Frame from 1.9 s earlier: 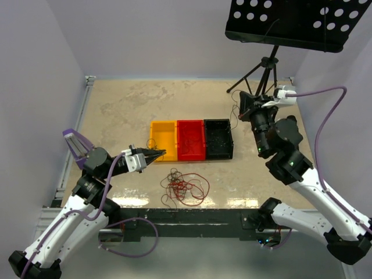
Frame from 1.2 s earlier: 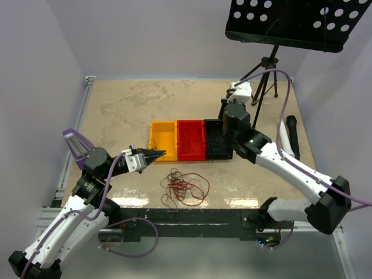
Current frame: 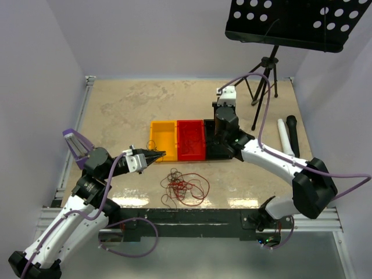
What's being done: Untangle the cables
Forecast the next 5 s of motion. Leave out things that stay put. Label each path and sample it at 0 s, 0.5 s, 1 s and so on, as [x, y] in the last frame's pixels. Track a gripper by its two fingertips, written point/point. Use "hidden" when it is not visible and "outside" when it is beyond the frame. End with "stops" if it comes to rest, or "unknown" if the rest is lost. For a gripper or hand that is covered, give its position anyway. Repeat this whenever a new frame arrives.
robot's right gripper: [224, 102]/[224, 102] [213, 113]/[213, 113] [211, 120]/[211, 120] [214, 127]/[214, 127] [214, 133]/[214, 133] [213, 124]/[219, 124] [208, 115]/[220, 116] [196, 137]/[205, 136] [193, 136]/[199, 135] [194, 138]/[197, 138] [195, 136]/[195, 136]

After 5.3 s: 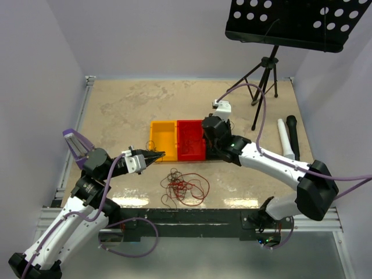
thin black cable: [154, 149] [154, 149] [154, 149] [157, 148] [160, 147] [163, 147] [169, 144] [196, 143] [212, 142] [215, 143] [215, 144]
robot's left gripper: [165, 153]/[165, 153] [165, 153]/[165, 153] [165, 153]/[165, 153] [166, 154]/[166, 154] [172, 153]/[172, 153] [175, 151]/[175, 151] [179, 143]/[179, 144] [200, 142]/[200, 142] [227, 133]/[227, 133] [227, 133]/[227, 148] [213, 120]/[217, 138]
robot's right gripper: [208, 126]/[208, 126] [213, 132]/[213, 132] [212, 137]/[212, 137] [209, 131]/[218, 132] [220, 120]/[229, 122] [220, 129]/[222, 130] [209, 132]/[216, 134] [220, 104]/[232, 108] [234, 103]/[245, 108] [236, 104]/[248, 108] [233, 118]/[241, 121]

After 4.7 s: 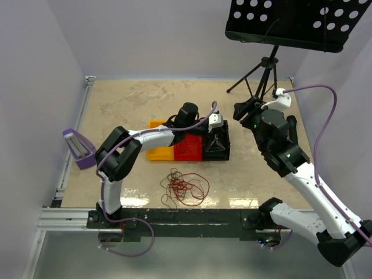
robot's left gripper: [224, 132]/[225, 148] [206, 112]/[213, 131] [186, 118]/[193, 140] [184, 126]/[187, 151] [182, 131]/[185, 156] [181, 135]/[183, 159] [181, 145]/[180, 169] [173, 169]/[170, 181] [166, 162]/[166, 174] [164, 156]/[165, 175] [164, 153]/[168, 172]
robot's right gripper: [237, 104]/[248, 109] [231, 125]/[233, 126] [213, 145]/[223, 147] [210, 156]/[219, 158] [215, 159]/[215, 159] [215, 141]/[215, 141] [208, 144]/[216, 146] [201, 138]/[211, 137] [177, 172]/[185, 169] [176, 171]/[178, 170] [173, 159]/[173, 159]

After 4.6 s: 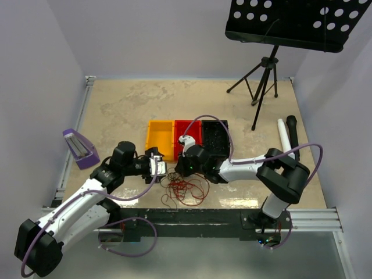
thin dark brown cable: [172, 178] [173, 177] [173, 176] [172, 175] [167, 174] [167, 174] [166, 173] [166, 173] [164, 169] [160, 149] [155, 103]
robot's left gripper: [164, 156]/[165, 175] [164, 150]/[169, 170] [173, 159]/[172, 178] [171, 166]/[170, 176] [172, 163]/[171, 172] [160, 162]/[160, 176] [160, 173]/[153, 185] [162, 178]/[158, 183] [161, 171]/[161, 171] [157, 151]/[157, 151] [147, 103]/[147, 103]
robot's right gripper: [175, 169]/[175, 169] [173, 161]/[173, 161] [174, 163]/[174, 163] [174, 162]/[174, 162] [175, 161]/[175, 161] [175, 187]/[184, 181] [173, 186]/[181, 181] [174, 186]/[182, 181] [174, 189]/[183, 185] [174, 187]/[181, 185] [176, 186]/[183, 184]

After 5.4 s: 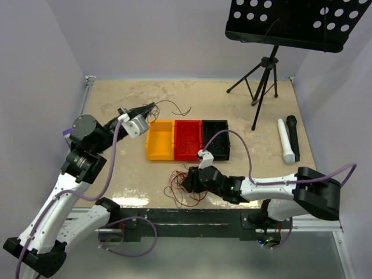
thin dark brown cable: [161, 111] [166, 131] [164, 135] [162, 136] [159, 141] stops
robot's left gripper: [154, 104]/[154, 104] [163, 124]/[163, 124] [162, 129]/[162, 129] [158, 128]/[158, 128] [152, 135]/[152, 135] [153, 137]/[153, 137] [154, 139]/[154, 139] [152, 125]/[166, 135] [169, 153]/[171, 172] [173, 176]/[168, 186] [176, 184]/[176, 184]
robot's right gripper: [182, 183]/[189, 182] [187, 179]/[193, 177] [191, 176]/[197, 175] [192, 176]/[198, 175] [192, 176]/[198, 175] [192, 177]/[198, 176] [192, 176]/[198, 175] [191, 176]/[198, 175] [190, 176]/[197, 175] [190, 177]/[197, 176] [188, 180]/[195, 179]

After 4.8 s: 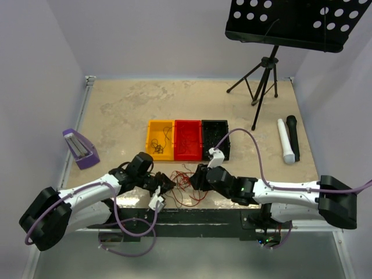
red cable: [185, 187] [186, 187] [183, 176] [177, 155] [169, 136] [170, 151] [178, 169] [179, 170] [177, 171] [181, 162] [182, 160]
thin dark brown cable: [182, 187] [182, 185] [178, 172] [171, 154] [165, 150] [162, 154] [182, 171] [182, 174] [180, 177] [181, 173] [182, 173]
robot's left gripper: [175, 185]/[173, 187] [176, 178]/[176, 178] [174, 153]/[174, 153] [167, 111]/[167, 111] [151, 82]/[151, 82] [166, 107]/[166, 107] [177, 128]/[177, 128] [177, 130]/[177, 130] [175, 126]/[177, 133] [174, 140]/[177, 158] [171, 157]/[170, 166]
robot's right gripper: [189, 179]/[196, 178] [185, 186]/[193, 185] [182, 185]/[189, 184] [184, 185]/[189, 185] [184, 187]/[189, 187] [182, 171]/[190, 169] [185, 144]/[196, 138] [170, 156]/[184, 142] [166, 146]/[166, 146] [175, 141]/[175, 141] [175, 140]/[175, 140]

